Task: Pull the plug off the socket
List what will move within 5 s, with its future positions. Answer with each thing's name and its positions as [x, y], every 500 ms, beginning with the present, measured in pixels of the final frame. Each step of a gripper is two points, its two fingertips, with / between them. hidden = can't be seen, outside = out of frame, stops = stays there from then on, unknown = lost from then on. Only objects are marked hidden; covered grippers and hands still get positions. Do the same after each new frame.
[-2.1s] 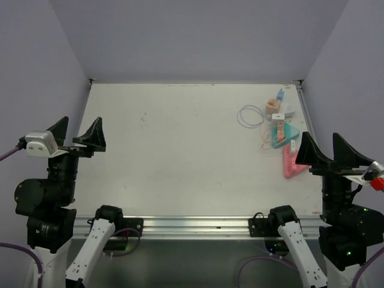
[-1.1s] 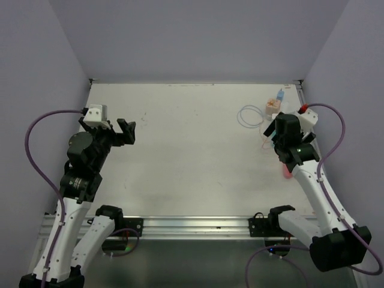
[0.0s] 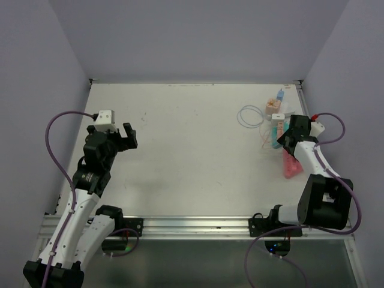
pink triangular socket: [293, 163] [290, 163] [271, 162] [241, 161] [211, 158] [200, 157] [200, 157] [200, 157] [200, 157] [202, 158] [206, 154]
flat pink plug: [294, 163] [290, 163] [266, 161] [236, 161] [205, 159] [194, 159] [194, 159] [194, 159] hidden [196, 157] [199, 155]
flat white plug: hidden hidden hidden hidden hidden hidden [194, 145] [194, 145] hidden [200, 145] [203, 140]
robot's left gripper: [112, 132]/[134, 131] [111, 132]/[134, 131] [111, 132]/[134, 131] [111, 132]/[134, 131] [113, 133]/[135, 132] [123, 141]/[143, 138] [160, 151]/[178, 150] [184, 157]/[201, 157] [192, 160]/[200, 159] [194, 160]/[196, 160] [196, 156]/[198, 155]
robot's right gripper: [286, 144]/[298, 155] [288, 148]/[295, 154] [280, 150]/[283, 152] [239, 152]/[242, 153] [197, 147]/[201, 148] [186, 148]/[204, 148] [205, 141]/[225, 143] [220, 150]/[237, 155] [214, 154]/[228, 159] [210, 158]/[221, 164] [207, 158]/[216, 163]

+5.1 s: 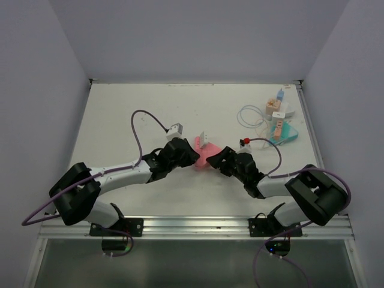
pink triangular socket: [206, 152] [205, 155] [204, 155] [205, 153] [209, 151] [218, 150] [228, 151] [225, 152] [221, 151] [215, 152] [212, 154]
flat pink plug: [200, 154] [199, 157] [197, 158] [198, 157] [199, 157] [192, 152] [173, 138] [168, 128] stops
flat white plug: [203, 139] [202, 141] [199, 141] [197, 139] [199, 138] [206, 137] [216, 140] [211, 142] [207, 142] [201, 144] [197, 148]
robot's left gripper: [197, 156]/[199, 155] [196, 158]/[198, 158] [194, 159]/[195, 158] [194, 158]/[195, 157] [195, 157]/[196, 156] [190, 153]/[191, 152] [165, 138]/[166, 137] [166, 126]/[168, 125] [155, 132]/[167, 122] [173, 137]/[186, 131] [190, 151]/[202, 148]
robot's right gripper: [207, 159]/[215, 163] [204, 157]/[212, 161] [201, 154]/[208, 159] [202, 154]/[205, 156] [206, 153]/[210, 154] [219, 151]/[224, 152] [225, 152]/[231, 153] [221, 153]/[227, 153] [218, 153]/[224, 153] [212, 155]/[218, 154] [209, 157]/[215, 155]

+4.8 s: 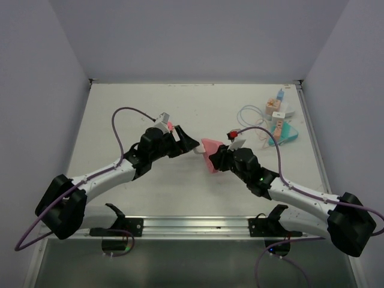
pink triangular socket: [212, 154] [210, 155] [214, 154] [221, 152] [220, 151] [215, 148] [206, 134] [191, 112] [188, 108] [191, 104] [193, 104]
flat white plug: [198, 148] [196, 149] [192, 150] [181, 152] [168, 153] [172, 146] stops
robot's left gripper: [186, 148]/[198, 143] [195, 148]/[198, 147] [192, 149]/[194, 148] [179, 148]/[181, 147] [166, 152]/[168, 151] [165, 148]/[174, 142] [144, 129]/[160, 122] [117, 122]/[139, 118] [114, 130]/[136, 126] stops
robot's right gripper: [210, 156]/[216, 155] [208, 158]/[214, 156] [207, 157]/[213, 156] [221, 156]/[227, 156] [217, 155]/[223, 154] [215, 156]/[221, 156] [207, 135]/[213, 135] [190, 112]/[195, 113] [187, 109]/[191, 110] [189, 103]/[196, 106] [193, 103]/[205, 109]

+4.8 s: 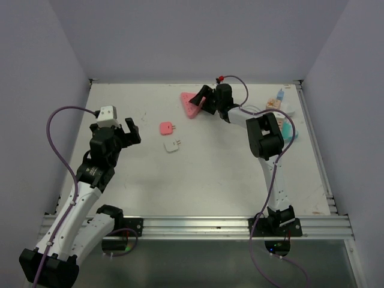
teal triangular socket: [283, 133] hidden hidden [283, 133] [283, 133] [283, 133] [283, 133] [283, 133] [285, 132] [264, 133] [230, 139]
peach charger with cable: hidden hidden hidden [277, 134] [277, 134] [277, 134] [277, 134] [277, 134] [277, 131] [252, 134] [221, 147]
brownish pink plug: [279, 125] hidden hidden [279, 125] [279, 125] [279, 125] [279, 125] [279, 125] [281, 123] [255, 126] [218, 138]
white block charger: [278, 118] [278, 118] [278, 118] [278, 118] [278, 118] [278, 118] [278, 118] [278, 118] [282, 116] [254, 120] [216, 130]
robot's left gripper: [114, 130]/[136, 127] [113, 130]/[135, 127] [112, 130]/[135, 127] [112, 130]/[135, 126] [112, 130]/[134, 126] [112, 130]/[134, 126] [112, 130]/[134, 126] [112, 130]/[134, 127] [112, 130]/[135, 127] [117, 130]/[139, 128] [150, 141]/[167, 138]
robot's right gripper: [191, 102]/[201, 107] [204, 104]/[218, 109] [257, 101]/[274, 110] [287, 132]/[295, 147] [291, 136]/[294, 150] [287, 132]/[289, 145] [286, 129]/[288, 141] [285, 131]/[286, 139] [286, 132]/[287, 137] [266, 132]/[270, 136] [227, 137]/[233, 138]

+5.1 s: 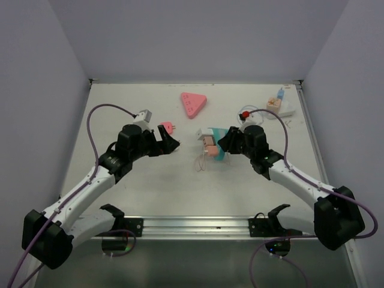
teal triangular socket: [220, 142] [222, 138] [216, 140] [213, 143] [212, 143] [213, 144] [213, 145] [233, 147] [234, 146] [229, 145] [225, 146]
peach charger with cable: [212, 151] [214, 148] [209, 151] [205, 154] [204, 154] [204, 154] [204, 155] [199, 151] [189, 152] [194, 154] [192, 156]
brownish pink plug: [208, 142] [210, 139] [205, 141] [201, 143] [200, 143] [200, 143] [200, 144] [219, 146] [221, 143] [217, 144] [213, 146]
white block charger: [205, 134] [207, 131] [201, 133] [198, 135] [197, 135] [196, 135] [196, 137] [218, 138] [219, 136] [213, 137] [209, 139]
robot's left gripper: [161, 145]/[178, 143] [170, 146]/[186, 143] [178, 147]/[193, 144] [193, 154]/[206, 152] [198, 152]/[205, 149] [200, 155]/[206, 152] [201, 156]/[205, 154] [195, 153]/[199, 151] [181, 148]/[186, 146] [189, 152]/[196, 150] [180, 154]/[195, 149]
robot's right gripper: [220, 141]/[225, 141] [230, 138]/[237, 137] [217, 140]/[223, 139] [211, 143]/[217, 143] [210, 143]/[216, 143] [210, 144]/[216, 144] [213, 145]/[218, 145] [230, 144]/[236, 145] [232, 142]/[238, 143] [227, 142]/[233, 143] [223, 143]/[229, 143]

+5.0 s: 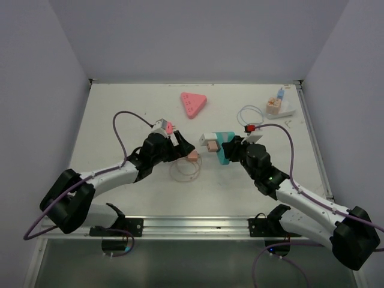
teal triangular socket: [225, 146] [220, 148] [219, 148] [217, 148] [225, 149] [237, 151] [234, 150] [225, 149] [219, 148] [215, 147] [212, 146]
brownish pink plug: [212, 146] [208, 148] [206, 148] [205, 149] [203, 149] [194, 149] [170, 155] [165, 161] stops
white block charger: [208, 139] [203, 141] [202, 141] [200, 141] [210, 143] [223, 145] [218, 145] [209, 146] [201, 145] [197, 146] [194, 143]
robot's left gripper: [178, 152]/[193, 147] [185, 151]/[198, 146] [198, 154]/[209, 147] [202, 146]/[206, 144] [201, 148]/[204, 145] [192, 147]/[196, 144] [164, 159]/[168, 156] [157, 161]/[169, 153] [158, 148]/[171, 140] [179, 140]/[194, 141] [184, 143]/[198, 152]
robot's right gripper: [223, 143]/[229, 143] [218, 145]/[224, 144] [216, 145]/[221, 144] [215, 144]/[221, 143] [217, 144]/[222, 144] [236, 147]/[243, 148] [231, 146]/[237, 147] [225, 146]/[231, 146] [217, 144]/[223, 143] [213, 144]/[219, 142] [211, 143]/[216, 141]

